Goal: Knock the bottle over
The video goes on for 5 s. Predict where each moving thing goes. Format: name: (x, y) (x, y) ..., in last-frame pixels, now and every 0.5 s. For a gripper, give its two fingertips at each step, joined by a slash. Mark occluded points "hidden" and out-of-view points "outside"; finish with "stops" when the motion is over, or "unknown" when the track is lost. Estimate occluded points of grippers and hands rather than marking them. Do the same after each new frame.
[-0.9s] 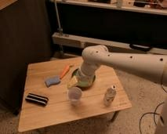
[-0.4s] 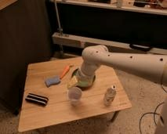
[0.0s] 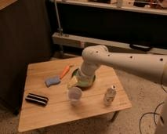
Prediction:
robot's right gripper: (69, 87)/(87, 83) (69, 87)/(87, 83) (69, 87)/(87, 83) (69, 87)/(87, 83) (67, 84)/(85, 78) (69, 74)/(88, 68) (91, 71)/(100, 69) (91, 70)/(100, 69) (91, 67)/(99, 68) (100, 88)/(109, 91) (109, 101)/(115, 106)

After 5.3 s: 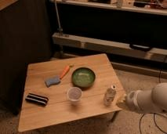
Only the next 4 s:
clear plastic bottle: (110, 96) (110, 96) (110, 96) (110, 96) (110, 96) (105, 96) (99, 98) (97, 104) (98, 104)
robot's right gripper: (118, 99)/(124, 104) (121, 98)/(127, 102) (119, 100)/(126, 104) (115, 99)/(122, 102) (121, 95)/(128, 99) (114, 90)/(120, 93) (95, 85)/(101, 87) (84, 82)/(97, 86) (81, 81)/(99, 86)

